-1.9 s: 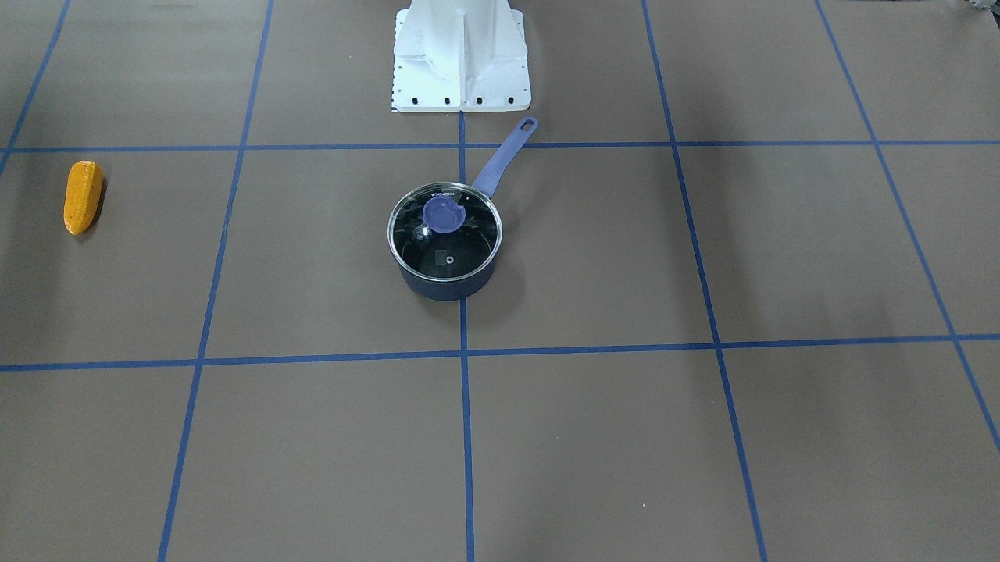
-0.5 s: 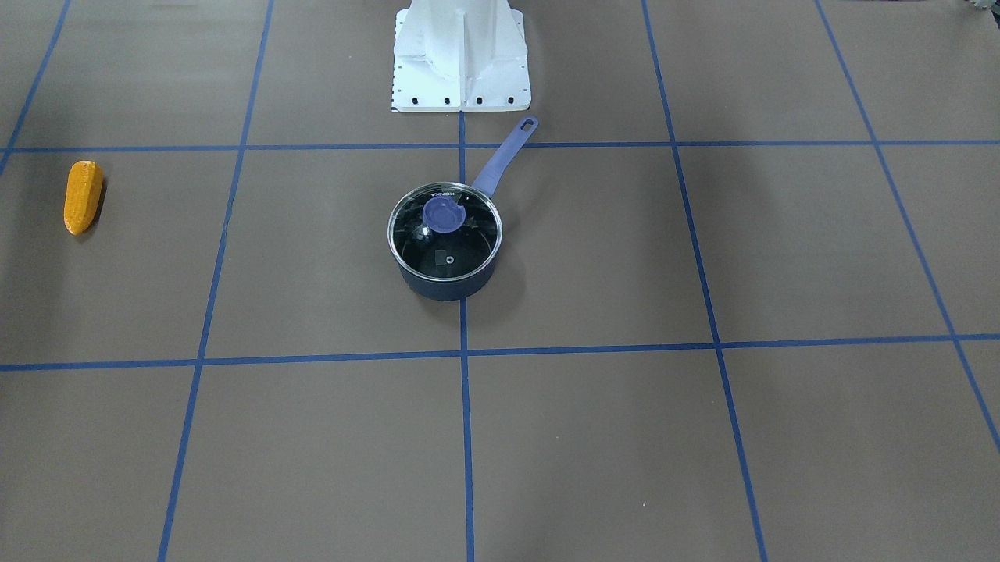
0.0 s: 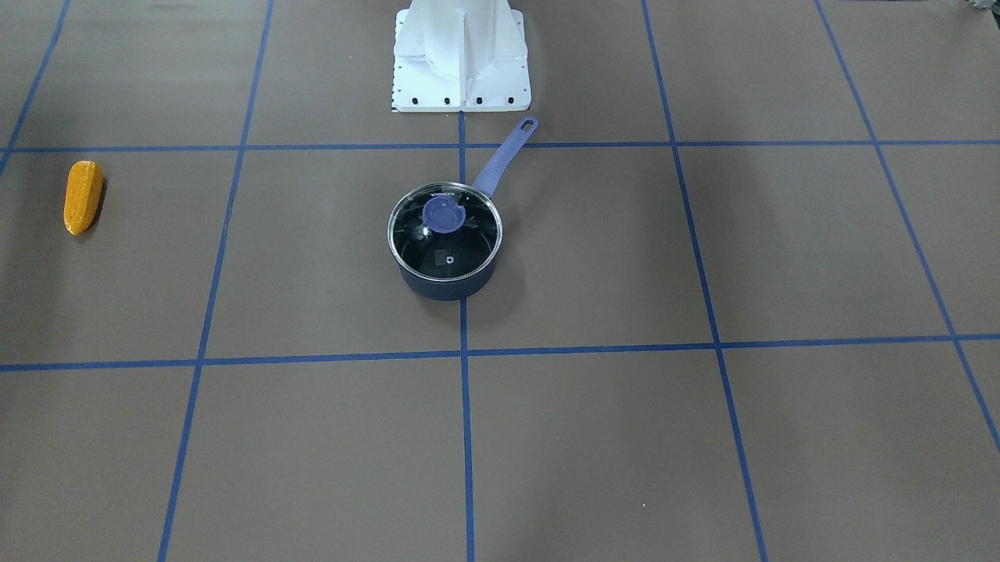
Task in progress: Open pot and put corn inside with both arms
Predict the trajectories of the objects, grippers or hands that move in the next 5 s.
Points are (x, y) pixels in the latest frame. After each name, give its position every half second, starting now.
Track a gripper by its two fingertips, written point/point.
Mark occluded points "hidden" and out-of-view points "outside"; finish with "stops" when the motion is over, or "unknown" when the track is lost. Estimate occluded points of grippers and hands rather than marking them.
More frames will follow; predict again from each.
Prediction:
glass lid with blue knob: (445, 229) (445, 229) (445, 229) (445, 229) (445, 229) (445, 229) (445, 229) (445, 229) (467, 228) (599, 219) (732, 209)
robot's left gripper: outside/(990, 199) (888, 268)/(825, 243) (692, 267)/(630, 254) (555, 217)/(492, 210) (483, 218)/(421, 218) (469, 220)/(410, 221) (472, 220)/(414, 221) (463, 223)/(422, 223) (472, 213)/(430, 211) (579, 186)/(536, 178) (758, 203)/(715, 187)

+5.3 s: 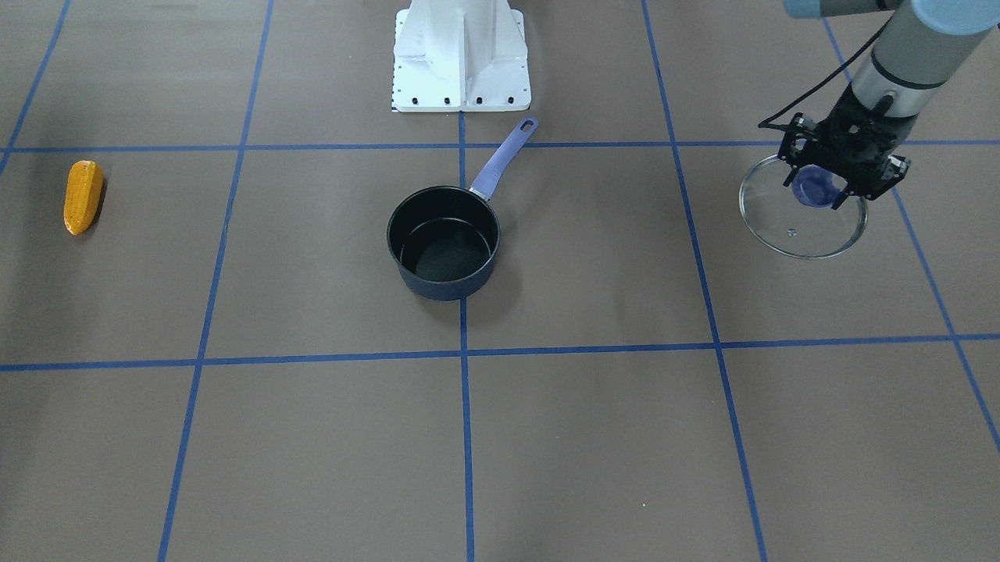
glass lid with blue knob: (803, 205) (824, 227) (842, 248) (836, 257) stops
robot's left gripper: (831, 205)/(789, 185) (867, 239)/(830, 219) (869, 255)/(835, 235) (870, 263)/(832, 240) (891, 266)/(839, 238) outside/(947, 228) outside outside stops
robot's right gripper: outside outside outside outside outside outside outside (46, 244)/outside (77, 210)/(17, 216) (90, 197)/(31, 201) (116, 198)/(62, 200)

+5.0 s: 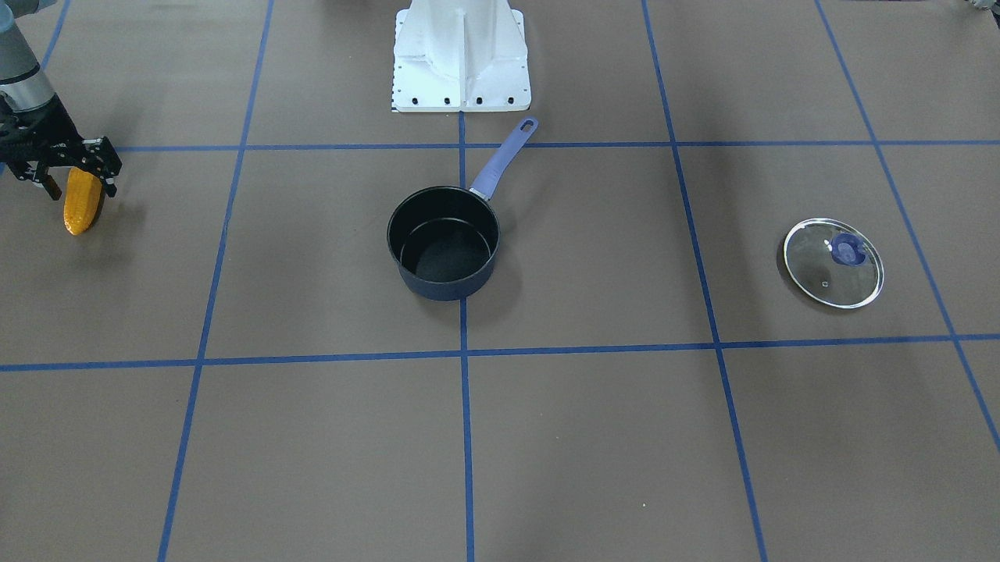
yellow corn cob: (83, 197) (106, 204) (137, 214) (232, 244) (328, 273) (398, 258) (431, 247) (457, 236) (451, 241) (444, 247) (444, 247)
robot's right gripper: (116, 198)/(62, 200) (113, 205)/(88, 207) (154, 218)/(131, 222) (240, 262)/(215, 268) (351, 280)/(326, 284) (442, 260)/(417, 264) (470, 254)/(426, 260) (459, 267)/(400, 273) (309, 333)/(236, 336) (95, 342)/(5, 356) outside

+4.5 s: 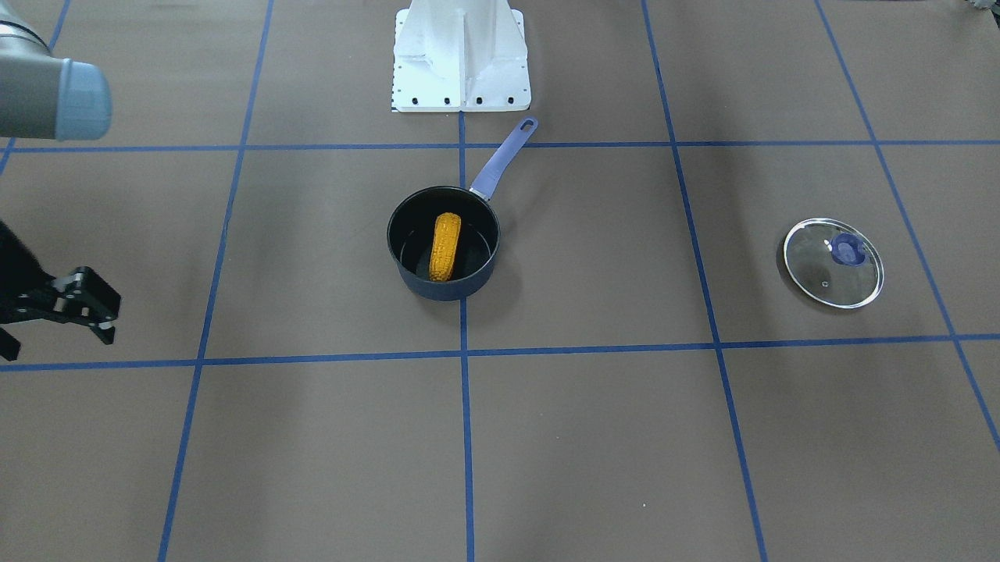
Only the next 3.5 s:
robot's right gripper: (112, 343)/(23, 357) outside outside outside stops

